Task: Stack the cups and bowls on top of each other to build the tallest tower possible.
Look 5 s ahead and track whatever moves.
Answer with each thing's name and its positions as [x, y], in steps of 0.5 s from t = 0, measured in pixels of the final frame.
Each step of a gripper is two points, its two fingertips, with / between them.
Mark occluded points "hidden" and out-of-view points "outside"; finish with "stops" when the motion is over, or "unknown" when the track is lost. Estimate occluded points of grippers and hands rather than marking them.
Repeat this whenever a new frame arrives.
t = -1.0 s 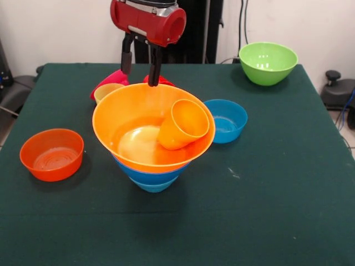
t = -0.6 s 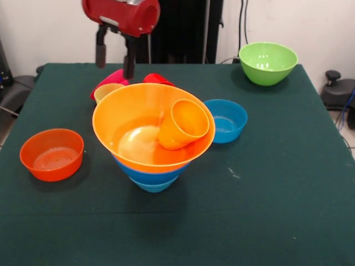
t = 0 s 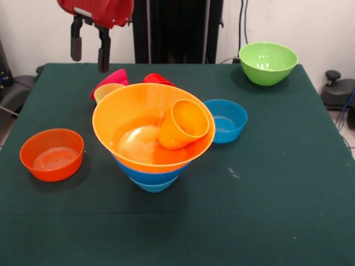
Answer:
large orange bowl: [154, 127] [154, 127] [154, 127] [154, 127] [154, 127] [154, 127] [154, 127] [154, 127] [154, 127] [147, 127] [129, 128]
orange cup: [184, 124] [184, 124] [184, 124] [184, 124] [184, 124] [184, 124] [184, 124] [184, 124] [184, 124] [163, 117] [133, 136]
dark blue bowl: [152, 151] [152, 151] [152, 151] [152, 151] [152, 151] [152, 151] [152, 151] [152, 151] [152, 151] [151, 150] [141, 147]
light blue bowl: [153, 171] [153, 171] [153, 171] [153, 171] [153, 171] [153, 171] [153, 171] [153, 171] [153, 171] [153, 170] [148, 165]
gripper: [101, 70]/[81, 61] [91, 78]/[73, 69] [96, 96]/[77, 88] [106, 111]/[87, 103] [119, 112]/[100, 105] [114, 112]/[96, 105] [110, 107]/[92, 100] [109, 89]/[90, 82] [104, 104]/[86, 97] [97, 134]/[80, 127] [86, 154]/[70, 146]

